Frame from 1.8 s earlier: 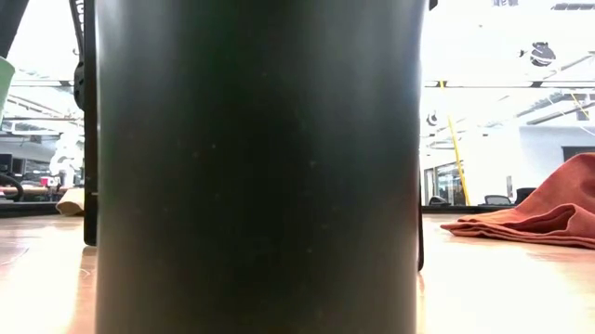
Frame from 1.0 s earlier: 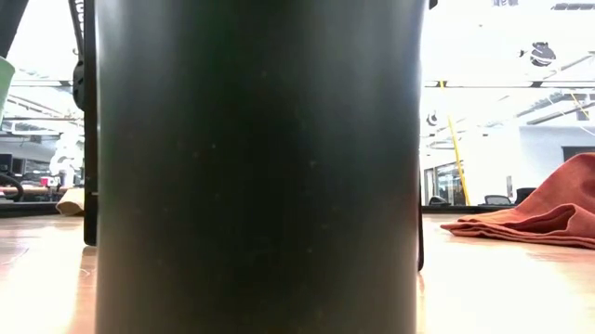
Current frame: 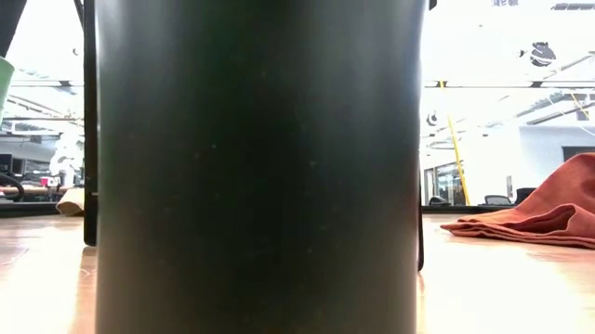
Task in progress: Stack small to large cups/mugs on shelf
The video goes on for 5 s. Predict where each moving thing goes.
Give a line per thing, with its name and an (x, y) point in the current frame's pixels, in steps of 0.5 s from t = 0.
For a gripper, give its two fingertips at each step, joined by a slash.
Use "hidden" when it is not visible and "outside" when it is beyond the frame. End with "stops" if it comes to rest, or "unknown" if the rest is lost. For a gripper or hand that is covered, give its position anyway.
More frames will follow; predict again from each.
right gripper: outside outside outside outside outside outside outside outside (344, 87)/(380, 103) (344, 123)/(377, 148) (343, 133)/(375, 161)

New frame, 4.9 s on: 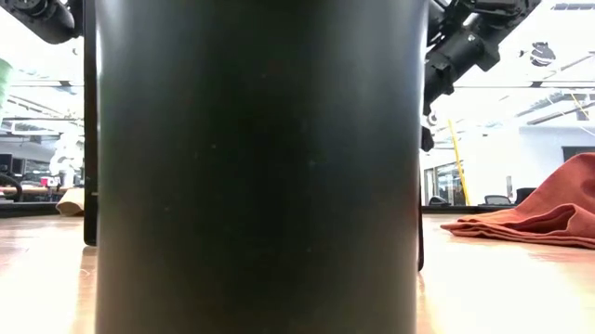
left gripper: (209, 116)/(228, 107) (209, 114)/(228, 104) (209, 111)/(228, 102) (209, 111)/(228, 102) (209, 111)/(228, 102) (209, 111)/(228, 102) (209, 111)/(228, 102) (209, 105)/(228, 96) (209, 90)/(228, 80) (209, 74)/(228, 65) (209, 65)/(228, 56)
right gripper: (344, 135)/(377, 162) (339, 125)/(367, 153) (335, 116)/(358, 144) (335, 114)/(356, 138) (335, 112)/(354, 132) (335, 111)/(353, 130) (335, 111)/(353, 130) (335, 111)/(353, 130) outside outside outside

